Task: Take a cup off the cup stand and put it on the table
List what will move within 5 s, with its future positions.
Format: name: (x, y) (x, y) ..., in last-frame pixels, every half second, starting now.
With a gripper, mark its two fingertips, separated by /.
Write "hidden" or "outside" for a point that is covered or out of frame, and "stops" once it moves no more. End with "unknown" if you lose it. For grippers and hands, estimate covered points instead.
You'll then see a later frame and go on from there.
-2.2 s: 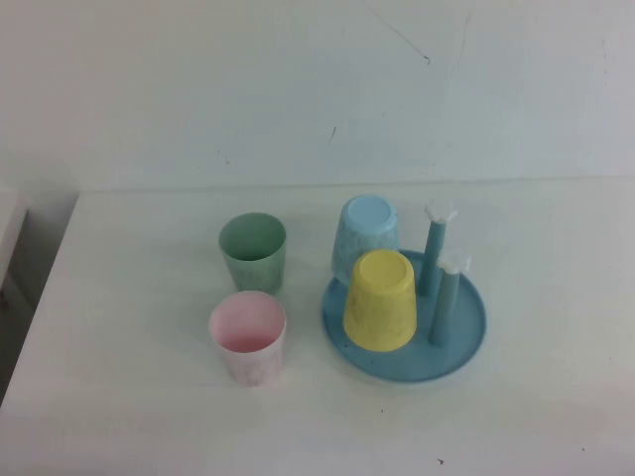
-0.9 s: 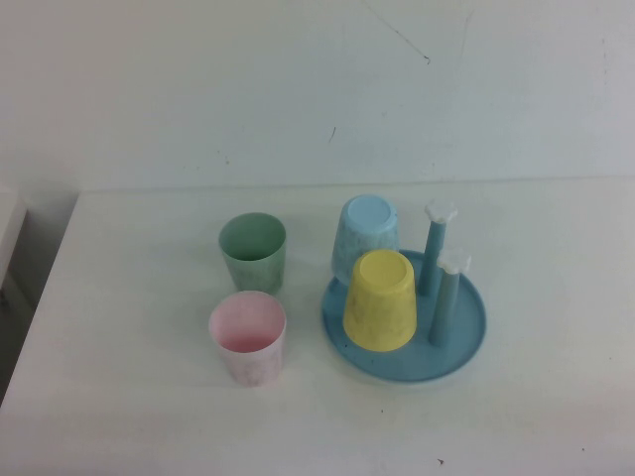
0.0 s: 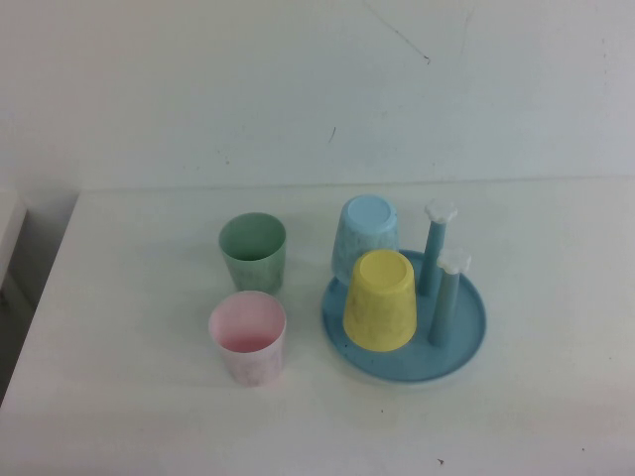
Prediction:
robot's left gripper: outside outside outside outside outside outside (36, 322)/(36, 322) (254, 293)/(254, 293) (355, 241)/(391, 262) (364, 255)/(424, 291) (362, 264)/(403, 291)

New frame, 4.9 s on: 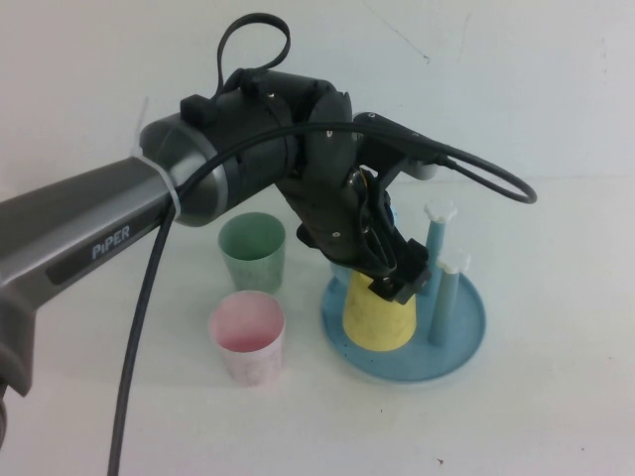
yellow cup: (380, 300) (380, 300) (391, 254) hidden hidden hidden (633, 209) (614, 269) (574, 329) (558, 345) (561, 346)
robot's left gripper: (357, 261)/(408, 295) (362, 264)/(403, 291) (361, 208)/(408, 237) (540, 73)/(621, 72) outside outside (622, 263)/(632, 269) (399, 397)/(400, 398) outside (276, 449)/(277, 449) (231, 429)/(231, 430)
robot's right gripper: outside outside outside outside outside outside outside outside (572, 355)/(573, 353) (551, 358)/(558, 348) (577, 307)/(586, 295)

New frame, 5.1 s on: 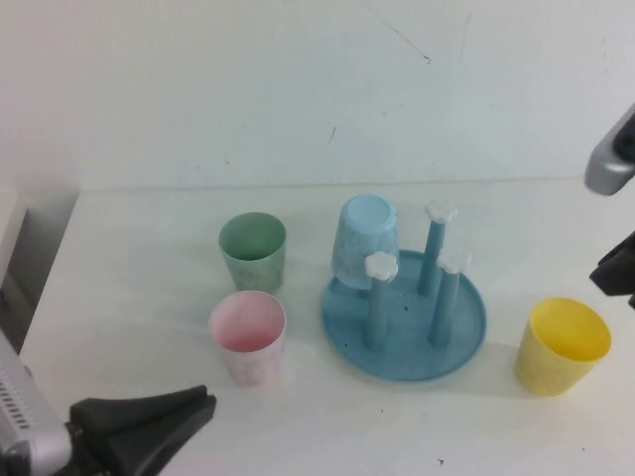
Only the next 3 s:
robot's left gripper: (218, 409)/(218, 409) (46, 334)/(46, 334) outside outside outside outside outside
robot's right gripper: (595, 286)/(601, 279) outside outside outside outside outside outside

